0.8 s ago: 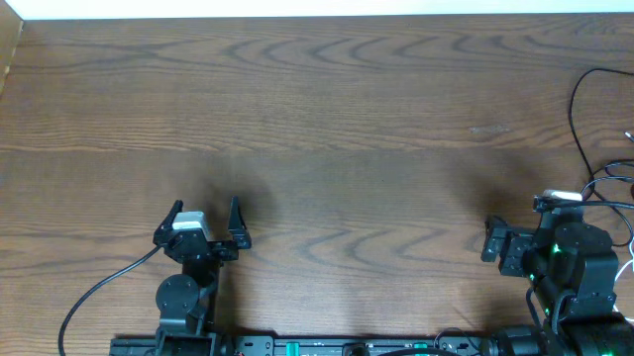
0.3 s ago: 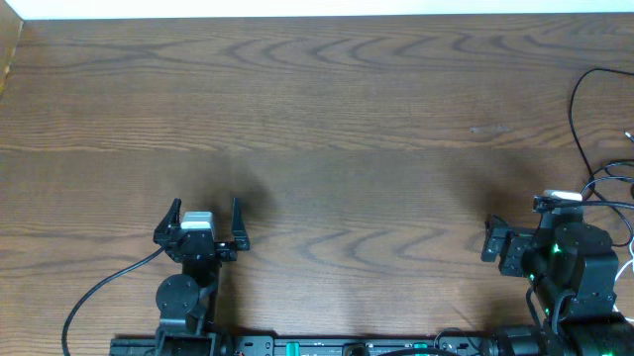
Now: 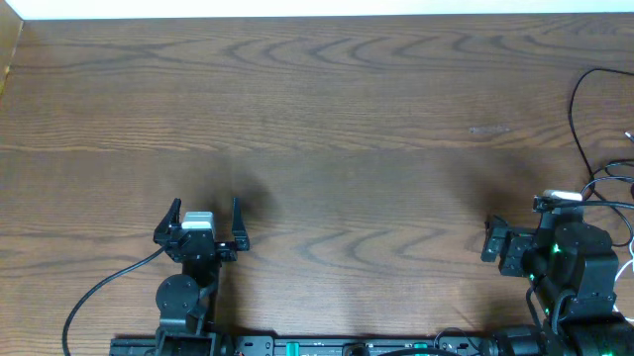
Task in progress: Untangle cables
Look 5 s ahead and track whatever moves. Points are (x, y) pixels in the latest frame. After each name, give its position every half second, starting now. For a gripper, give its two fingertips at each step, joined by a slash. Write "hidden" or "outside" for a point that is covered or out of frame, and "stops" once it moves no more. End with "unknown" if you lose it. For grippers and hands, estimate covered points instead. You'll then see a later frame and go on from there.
robot's right gripper: (491, 217)/(551, 224) (491, 217)/(551, 224) (491, 217)/(551, 224) (491, 217)/(551, 224) (493, 221)/(553, 229) (502, 196)/(563, 205) (483, 206)/(537, 213) (487, 200)/(542, 207) (492, 192)/(548, 199) (488, 194)/(542, 201) (487, 195)/(543, 201)

